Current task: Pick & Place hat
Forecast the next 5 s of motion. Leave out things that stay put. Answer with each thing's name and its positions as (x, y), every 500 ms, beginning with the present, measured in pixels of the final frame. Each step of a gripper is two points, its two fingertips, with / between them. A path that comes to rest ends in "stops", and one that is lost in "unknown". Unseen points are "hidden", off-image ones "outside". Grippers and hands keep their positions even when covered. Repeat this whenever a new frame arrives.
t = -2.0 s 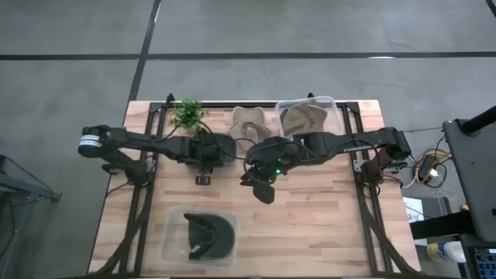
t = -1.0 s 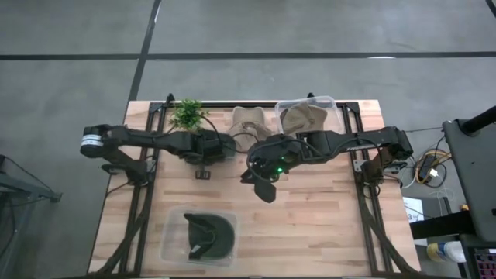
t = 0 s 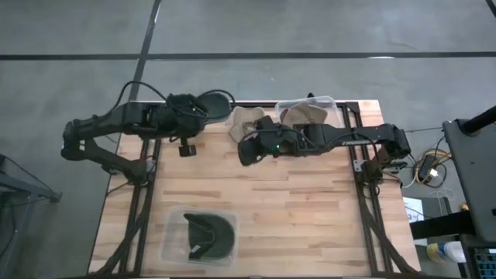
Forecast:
dark green cap: (204, 111) (205, 113) (208, 114) (210, 116) (211, 119) (211, 118) (207, 130) (200, 179) (203, 215) (206, 232) (201, 236)
left gripper: (196, 124)/(195, 121) (198, 125)/(198, 122) (201, 126)/(200, 122) (202, 126)/(201, 123) (202, 128)/(201, 125) (202, 132)/(201, 122) (198, 126)/(194, 112) (187, 100)/(184, 93) (184, 94)/(181, 87) stops
right gripper: (239, 152)/(240, 144) (235, 127)/(236, 121) (231, 112)/(233, 107) (229, 107)/(231, 102) (228, 108)/(229, 105) (227, 107)/(227, 105) (222, 120)/(222, 118) (217, 164)/(216, 162) (219, 197)/(218, 195) (217, 217)/(217, 214) (211, 221)/(211, 218)

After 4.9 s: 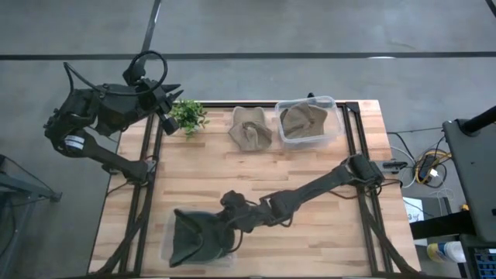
left gripper: (184, 91)/(181, 84) (184, 91)/(181, 84) (186, 94)/(184, 88) (199, 107)/(197, 102) (215, 113)/(210, 109) (216, 108)/(207, 103) (223, 111)/(212, 106) (227, 108)/(214, 106) (233, 111)/(220, 112) (238, 114)/(227, 117) (241, 117)/(232, 121)
right gripper: (210, 221)/(209, 219) (214, 223)/(216, 217) (222, 218)/(224, 208) (241, 184)/(244, 172) (255, 152)/(264, 139) (261, 143)/(270, 131) (280, 134)/(289, 119) (299, 127)/(308, 113) (303, 119)/(312, 105) stops

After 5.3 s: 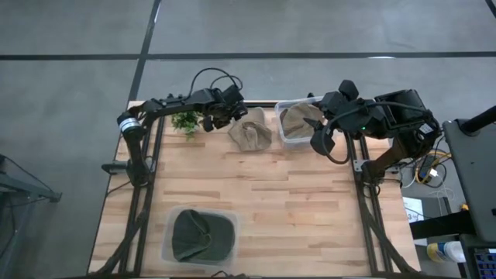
tan cap: (250, 129) (250, 129) (250, 129) (250, 129) (250, 133) (250, 136) (247, 136) (240, 130) (236, 117) (236, 110) (240, 111)
left gripper: (241, 119)/(233, 123) (241, 119)/(233, 124) (241, 119)/(234, 124) (239, 121)/(237, 122) (238, 123)/(236, 124) (237, 125)/(235, 126) (232, 125)/(230, 126) (226, 119)/(224, 118) (220, 106)/(219, 105) (220, 100)/(219, 98) (224, 100)/(223, 97)
right gripper: (303, 118)/(312, 104) (303, 118)/(312, 104) (302, 118)/(311, 103) (301, 118)/(310, 103) (301, 118)/(310, 103) (301, 118)/(310, 103) (300, 113)/(309, 98) (284, 110)/(291, 96) (265, 105)/(271, 93) (257, 95)/(263, 84) (257, 90)/(262, 80)

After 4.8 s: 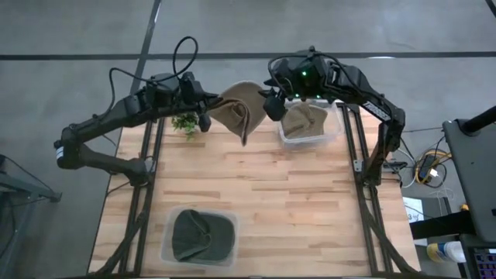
tan cap: (239, 111) (242, 110) (242, 111) (240, 111) (255, 108) (277, 100) (296, 100) (303, 105) (306, 110) (304, 115) (304, 117)
left gripper: (223, 100)/(222, 98) (225, 99)/(225, 97) (225, 99)/(224, 96) (223, 96)/(221, 91) (214, 81)/(211, 73) stops
right gripper: (258, 92)/(263, 82) (257, 86)/(261, 77) (254, 89)/(257, 84) (252, 91)/(253, 89) (254, 93)/(256, 91) (282, 87)/(284, 85) (311, 86)/(312, 84) (321, 95)/(322, 92) (324, 104)/(325, 102) (318, 111)/(318, 109) (321, 115)/(322, 110)

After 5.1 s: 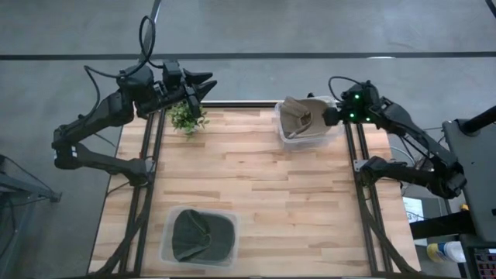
left gripper: (217, 81)/(213, 74) (222, 91)/(219, 83) (222, 102)/(221, 100) (215, 116)/(214, 114) (201, 123)/(200, 120) (197, 133)/(196, 131) (195, 140)/(194, 138) (194, 144)/(193, 143) stops
right gripper: (322, 116)/(323, 110) (319, 111)/(319, 109) (299, 118)/(299, 117) (299, 129)/(299, 127) (310, 139)/(310, 137) (320, 145)/(320, 144) (322, 150)/(322, 148) (321, 149)/(321, 147) (319, 151)/(319, 150) (317, 154)/(317, 153) (316, 156)/(316, 154)

